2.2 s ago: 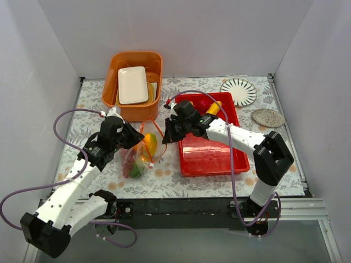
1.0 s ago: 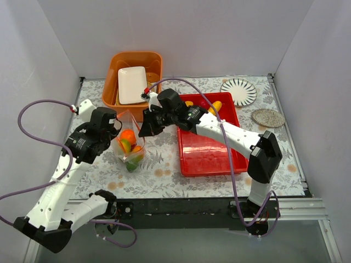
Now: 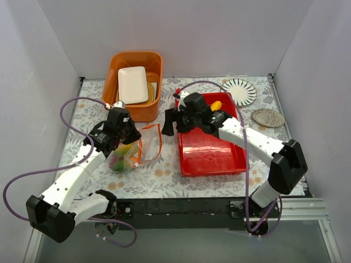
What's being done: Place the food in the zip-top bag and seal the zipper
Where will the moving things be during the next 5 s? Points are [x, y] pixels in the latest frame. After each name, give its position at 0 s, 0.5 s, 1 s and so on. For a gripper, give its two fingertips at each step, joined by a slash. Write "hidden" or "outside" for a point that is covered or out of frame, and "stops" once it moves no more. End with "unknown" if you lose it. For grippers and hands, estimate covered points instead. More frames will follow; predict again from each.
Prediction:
dark purple fruit: hidden [186, 122] [186, 122] [186, 122] [186, 122] [188, 122] [192, 127] [179, 132] [163, 137] [154, 137] [148, 146]
robot's right gripper: [163, 132]/[176, 128] [185, 123]/[199, 123] [183, 123]/[196, 123] [183, 123]/[195, 123] [182, 118]/[192, 117] [184, 123]/[192, 122] [189, 128]/[197, 128] [184, 127]/[192, 127] [159, 139]/[166, 137] [148, 140]/[156, 138] [146, 136]/[158, 133]

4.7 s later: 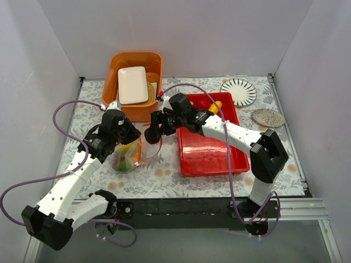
dark purple fruit: [152, 136] [146, 151] stops
yellow corn cob: [214, 109] [214, 109] [214, 109] [214, 109] [214, 109] [214, 109] [213, 111] [209, 121] [203, 133] stops
robot's right gripper: [146, 137]/[156, 134] [149, 136]/[161, 132] [159, 142]/[167, 139] [162, 136]/[162, 136] [173, 125]/[183, 122] [208, 101]/[217, 102] [210, 110]/[218, 112] [208, 121]/[215, 122] [199, 140]/[210, 139] [199, 137]/[209, 136] [199, 137]/[205, 136]

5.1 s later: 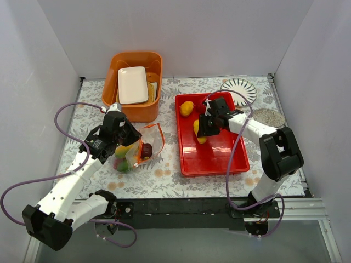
yellow corn cob: [200, 132] [190, 132] [179, 137] [168, 141] [156, 144] [150, 143] [149, 142] [149, 145] [149, 145] [147, 140] [144, 140]
robot's left gripper: [140, 135]/[141, 134] [140, 135]/[141, 134] [140, 135]/[141, 134] [141, 135]/[142, 134] [142, 135]/[142, 135] [141, 135]/[142, 135] [140, 135]/[141, 134] [138, 134]/[138, 133] [137, 133]/[138, 133] [129, 122]/[130, 122] [117, 121]/[119, 120]
robot's right gripper: [198, 136]/[205, 135] [193, 134]/[199, 134] [181, 146]/[186, 145] [167, 147]/[172, 145] [154, 151]/[159, 149] [150, 145]/[155, 144] [146, 140]/[155, 136] [162, 141]/[173, 137] [162, 146]/[162, 146] [146, 125]/[146, 125] [140, 135]/[140, 135]

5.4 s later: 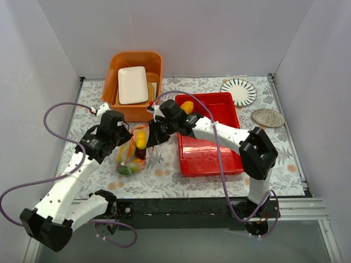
clear zip-top bag with orange zipper: [133, 151] [140, 152] stops
yellow corn cob: [141, 140] [148, 142] [149, 142] [150, 143] [150, 143] [150, 143] [149, 142] [148, 142] [149, 144] [149, 144] [145, 141]
yellow lemon-like fruit: [186, 108] hidden [186, 108] [186, 108] [186, 109] [186, 113] [189, 130] [188, 133] [160, 146] [154, 146] [145, 155]
robot's left gripper: [128, 133]/[129, 133] [137, 134]/[138, 133] [139, 134]/[140, 133] [140, 133]/[141, 133] [141, 133]/[141, 133] [140, 134]/[141, 133] [139, 133]/[140, 133] [138, 134]/[139, 134] [139, 135]/[140, 134] [142, 135]/[142, 134] [136, 130]/[136, 129]
robot's right gripper: [147, 145]/[147, 145] [161, 128]/[172, 126] [191, 109]/[202, 111] [187, 107]/[197, 109] [184, 107]/[195, 110] [185, 109]/[190, 111] [187, 129]/[195, 129] [186, 132]/[194, 131] [159, 145]/[166, 143] [152, 146]/[159, 143] [152, 144]/[164, 138]

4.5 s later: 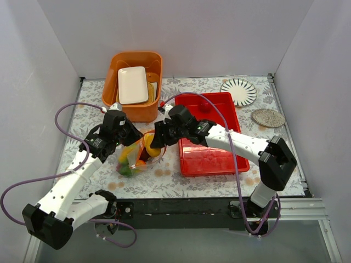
yellow lemon-like fruit: [154, 146] [145, 156] [145, 156] [146, 156] stops
round red fruit: [205, 105] [205, 105] hidden hidden [205, 105] [205, 105] [205, 105] [205, 109] [204, 124] [204, 131] [205, 132]
robot's left gripper: [142, 135]/[142, 134] [136, 130]/[136, 129] [135, 130]/[136, 129] [136, 130]/[137, 129] [137, 131]/[138, 130] [138, 132]/[138, 131] [138, 132]/[139, 132] [139, 132]/[139, 132] [140, 132]/[141, 131] stops
robot's right gripper: [152, 146]/[159, 143] [152, 144]/[164, 138] [177, 130]/[191, 128] [189, 110]/[204, 110] [196, 106]/[210, 106] [201, 107]/[215, 107] [201, 107]/[211, 107] [200, 111]/[209, 111] [199, 127]/[208, 127] [198, 132]/[212, 131] [200, 129]/[214, 128]

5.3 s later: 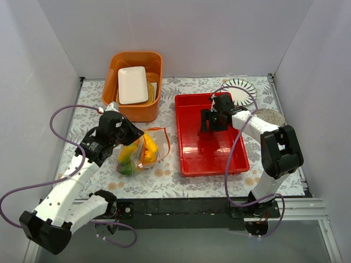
clear zip-top bag with orange zipper: [143, 151] [143, 151] [143, 151] [143, 151] [143, 151] [143, 152] [143, 152] [144, 152] [145, 147] [140, 140] [127, 145]
dark purple fruit: hidden hidden hidden hidden hidden hidden hidden hidden hidden [152, 144] [138, 147]
yellow corn cob: [150, 143] [150, 143] [150, 144] [150, 144] [150, 144] [150, 144] [150, 144] [150, 144] [149, 144] [139, 148] [123, 156]
yellow lemon-like fruit: [149, 157] [149, 157] [149, 157] [148, 157] [148, 157] [149, 159] [150, 159] [150, 160] [149, 154] [141, 142] [131, 138]
round red fruit: [205, 132] [205, 132] [205, 129] [176, 139] [161, 142] [156, 144] [158, 147] [159, 149] [154, 142] [135, 135] [116, 146]
robot's left gripper: [142, 132]/[143, 132] [142, 132]/[143, 132] [143, 133]/[144, 133] [144, 134]/[144, 133] [144, 134]/[144, 134] [143, 134]/[143, 134] [143, 134]/[144, 134] [143, 134]/[144, 134] [143, 134]/[144, 134] [126, 120]/[127, 120] [121, 127]/[122, 127]
robot's right gripper: [201, 131]/[214, 130] [201, 133]/[212, 132] [200, 130]/[211, 129] [171, 140]/[181, 137] [156, 144]/[165, 140] [152, 140]/[164, 133] [166, 146]/[173, 143] [167, 150]/[172, 149] [167, 147]/[167, 147] [142, 118]/[142, 118] [144, 128]/[144, 128]

